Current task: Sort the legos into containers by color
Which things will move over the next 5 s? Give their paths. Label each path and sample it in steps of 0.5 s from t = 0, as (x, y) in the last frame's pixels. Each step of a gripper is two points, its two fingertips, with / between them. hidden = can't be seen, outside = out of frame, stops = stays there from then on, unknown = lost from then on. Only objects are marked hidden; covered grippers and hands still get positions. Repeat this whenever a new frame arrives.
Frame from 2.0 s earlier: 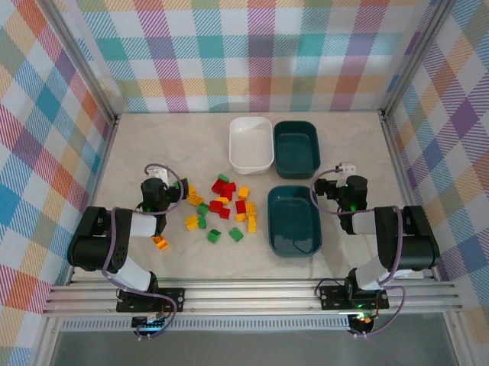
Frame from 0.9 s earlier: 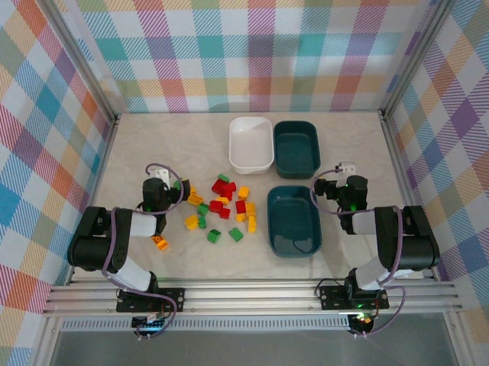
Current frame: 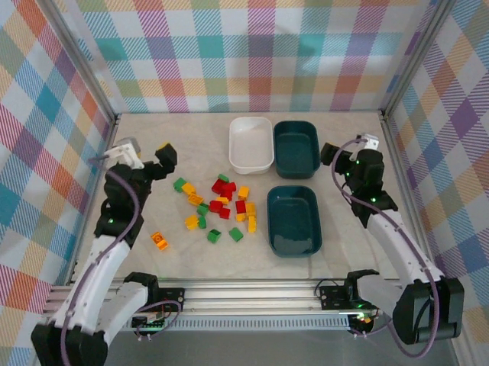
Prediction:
dark teal bin: (294, 221) (294, 221) (294, 221) (296, 223) (254, 157) (200, 130) (199, 133) (206, 141) stops
robot's left gripper: (140, 151)/(167, 144) (170, 191)/(187, 180) (259, 218)/(277, 220) (273, 223)/(273, 223) (227, 162)/(228, 162) (175, 132)/(176, 132) (179, 136)/(179, 136) (186, 143)/(187, 142) (188, 141)/(190, 141) (185, 144)/(193, 143) (178, 133)/(198, 130)
robot's right gripper: (330, 145)/(357, 153) (317, 181)/(336, 190) (321, 185)/(341, 195) (324, 183)/(344, 194) (323, 183)/(344, 194) (319, 186)/(339, 197) (318, 187)/(338, 198) (318, 186)/(339, 198) (318, 186)/(339, 198) (317, 186)/(339, 198) (314, 185)/(336, 196)

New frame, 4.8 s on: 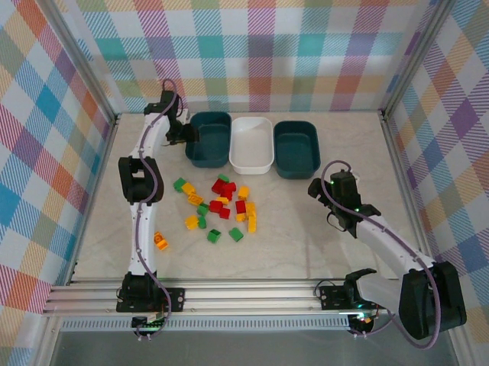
long yellow brick: (252, 224) (252, 224) (252, 224) hidden hidden hidden hidden hidden hidden (294, 158) (294, 158)
robot's left gripper: (183, 142)/(195, 140) (172, 121)/(195, 112) (162, 179)/(182, 161) (161, 218)/(179, 197) (163, 223)/(179, 203) (164, 225)/(181, 205) (174, 222)/(191, 203) (199, 216)/(221, 203) (220, 216)/(243, 207) (222, 228)/(245, 218) (226, 237)/(244, 227)
robot's right gripper: (316, 185)/(338, 197) (305, 187)/(327, 195) (270, 195)/(293, 196) (246, 213)/(268, 209) (245, 225)/(261, 222) (253, 221)/(260, 221) (260, 208)/(266, 208) (306, 155)/(312, 157) (294, 143)/(308, 145) (293, 165)/(310, 167) (306, 188)/(323, 193)

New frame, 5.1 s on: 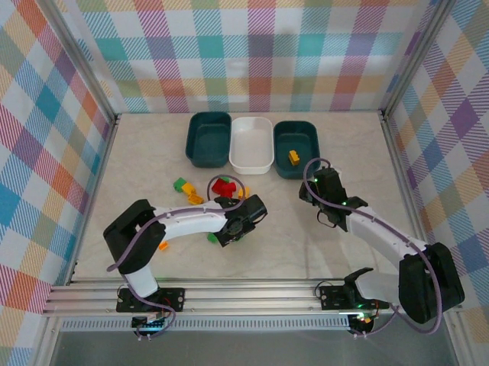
green brick: (236, 234) hidden hidden hidden (248, 158) stops
small yellow brick: hidden hidden (241, 217) (241, 217) (241, 217) (241, 217) (241, 217) (241, 217) (266, 230) (271, 236) (270, 237)
robot's left gripper: (226, 237)/(243, 227) (228, 236)/(236, 232) (248, 196)/(256, 193) (250, 148)/(257, 146) (243, 145)/(263, 140) (219, 190)/(235, 190) (213, 204)/(228, 205) (218, 212)/(234, 213) (222, 214)/(233, 214) (229, 188)/(237, 188) (204, 149)/(211, 147)
robot's right gripper: (306, 188)/(323, 193) (306, 186)/(323, 191) (305, 187)/(322, 193) (304, 188)/(320, 194) (302, 188)/(320, 194) (299, 187)/(316, 194) (297, 188)/(314, 194) (297, 188)/(314, 195) (297, 188)/(314, 195) (305, 177)/(324, 185) (305, 183)/(325, 189)

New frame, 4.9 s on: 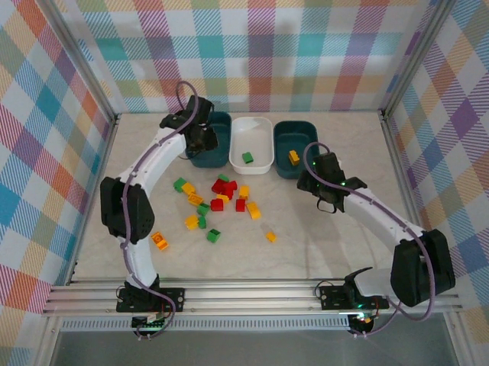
red brick: hidden (206, 140) (209, 150) stops
long yellow brick: (254, 210) (254, 210) (254, 210) hidden hidden hidden hidden hidden hidden (304, 147) (304, 147)
green brick: (214, 236) (214, 236) (214, 236) (214, 236) (214, 236) (214, 236) (214, 236) (214, 236) (214, 236) (223, 237) (232, 236)
robot's left gripper: (205, 146)/(212, 145) (202, 141)/(209, 138) (201, 145)/(218, 138) (182, 158)/(203, 145) (172, 196)/(194, 181) (175, 209)/(196, 194) (186, 214)/(209, 205) (198, 228)/(219, 226) (207, 233)/(227, 234) (219, 235)/(234, 238) (230, 233)/(237, 235)
robot's right gripper: (305, 180)/(325, 187) (302, 178)/(323, 184) (289, 182)/(310, 186) (258, 209)/(276, 203) (251, 214)/(267, 207) (256, 210)/(264, 207) (271, 166)/(279, 165) (294, 148)/(303, 149) (294, 149)/(311, 151) (300, 173)/(318, 176) (302, 181)/(319, 186)

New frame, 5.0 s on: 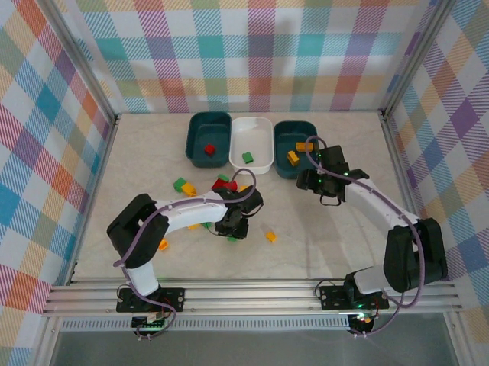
green brick: (232, 236) (241, 174) (248, 155) (255, 162) (258, 165) stops
robot's left gripper: (229, 233)/(237, 235) (251, 161)/(258, 161) (243, 153)/(249, 153) (235, 151)/(254, 148) (209, 194)/(227, 191) (210, 200)/(225, 200) (210, 202)/(223, 202) (213, 205)/(228, 205) (219, 204)/(228, 205) (202, 154)/(212, 152) (208, 140)/(217, 138)
robot's right gripper: (302, 181)/(319, 186) (312, 185)/(331, 191) (312, 186)/(331, 192) (309, 186)/(328, 192) (288, 190)/(306, 193) (291, 194)/(309, 198) (291, 192)/(308, 196) (292, 190)/(310, 194) (292, 190)/(310, 194) (296, 192)/(314, 196) (298, 194)/(317, 199)

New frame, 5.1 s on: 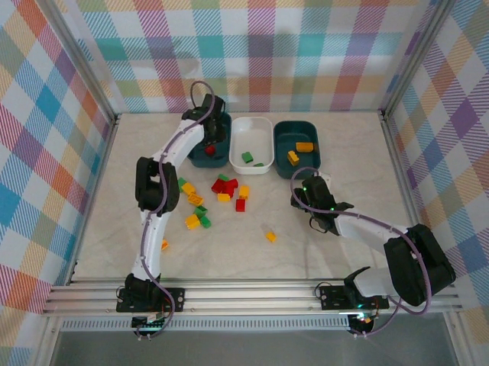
red brick: (240, 205) (240, 205) (240, 205) hidden (238, 206) (237, 189) (206, 139) hidden hidden hidden (206, 157)
robot's left gripper: (210, 140)/(218, 138) (207, 143)/(223, 139) (186, 175)/(204, 167) (227, 205)/(245, 205) (232, 206)/(245, 206) (241, 190)/(249, 191) (207, 139)/(214, 136) (206, 147)/(222, 142) (163, 200)/(188, 185) (150, 211)/(173, 192) (161, 201)/(183, 183)
robot's right gripper: (298, 194)/(316, 199) (298, 192)/(317, 197) (297, 189)/(315, 194) (295, 191)/(313, 195) (295, 191)/(313, 196) (294, 191)/(313, 196) (294, 192)/(312, 196) (293, 192)/(312, 196) (283, 197)/(302, 198) (270, 161)/(292, 164) (244, 182)/(265, 184)

